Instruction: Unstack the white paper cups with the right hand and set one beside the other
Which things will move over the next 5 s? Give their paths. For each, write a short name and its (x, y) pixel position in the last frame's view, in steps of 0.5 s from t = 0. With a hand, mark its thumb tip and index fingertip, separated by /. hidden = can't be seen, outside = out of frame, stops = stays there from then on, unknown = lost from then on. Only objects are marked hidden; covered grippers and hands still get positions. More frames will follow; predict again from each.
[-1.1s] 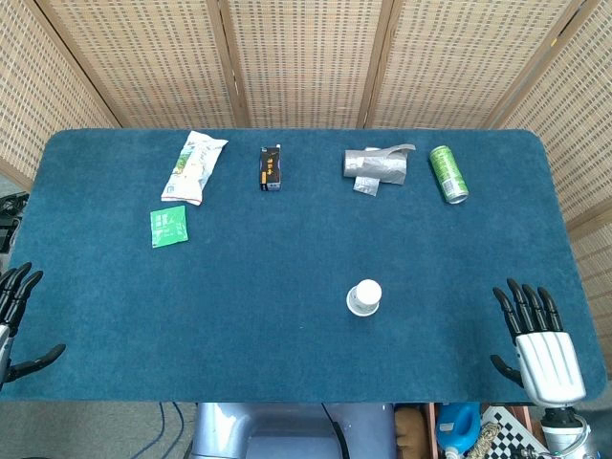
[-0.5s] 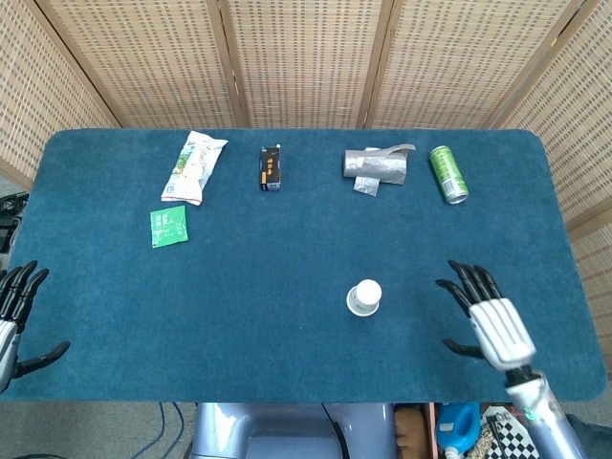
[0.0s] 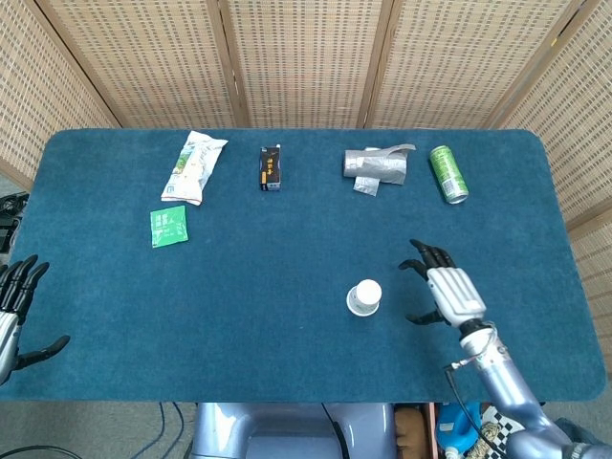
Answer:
white paper cup: (364, 297) (364, 297) (364, 297) (364, 297) (364, 297) (365, 298) (364, 297) (372, 290) (398, 282) (414, 291) (413, 297)
right robot hand: (406, 317)/(399, 267) (375, 315)/(367, 272) (367, 310)/(361, 271) (370, 309)/(365, 274) (371, 308)/(368, 278) (372, 308)/(369, 281) (371, 309)/(368, 281) (381, 303)/(378, 273) (408, 295)/(406, 265) (424, 302)/(423, 273) (426, 312)/(426, 260)

